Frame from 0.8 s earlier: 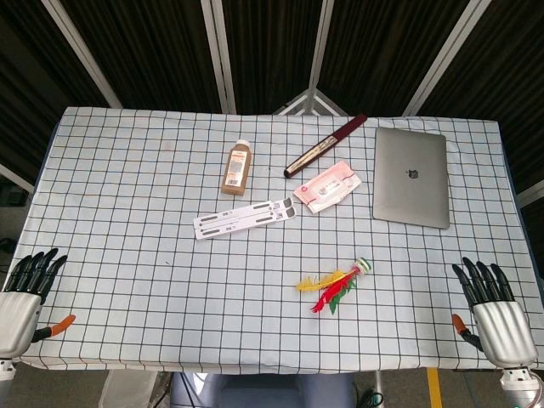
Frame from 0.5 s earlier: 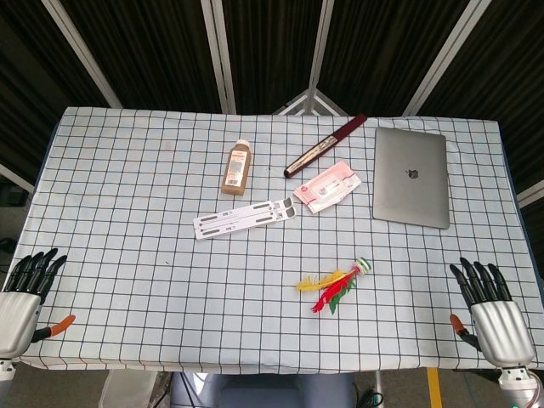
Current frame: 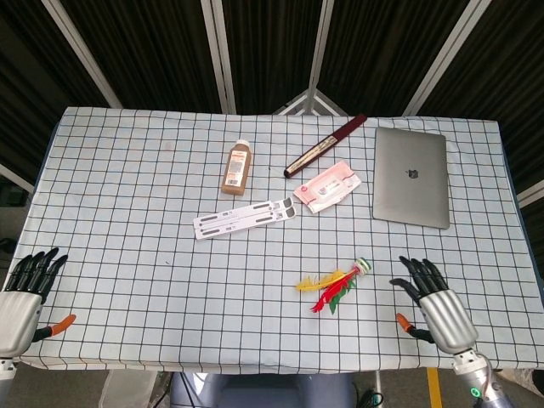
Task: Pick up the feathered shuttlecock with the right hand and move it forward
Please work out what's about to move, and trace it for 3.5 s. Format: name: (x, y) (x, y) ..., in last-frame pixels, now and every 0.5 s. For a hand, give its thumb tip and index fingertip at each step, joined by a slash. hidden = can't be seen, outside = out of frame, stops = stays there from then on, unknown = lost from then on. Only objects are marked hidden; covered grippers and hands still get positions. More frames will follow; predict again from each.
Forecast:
feathered shuttlecock: (337, 283) (337, 283) (335, 283) (336, 284) (338, 280) (357, 264) (372, 242) (371, 245)
right robot hand: (398, 314)/(390, 281) (335, 318)/(330, 298) (318, 311)/(315, 297) (316, 303)/(313, 301) (320, 290)/(316, 292) (352, 256)/(351, 256) (377, 241)/(380, 235) (392, 246)/(390, 201)

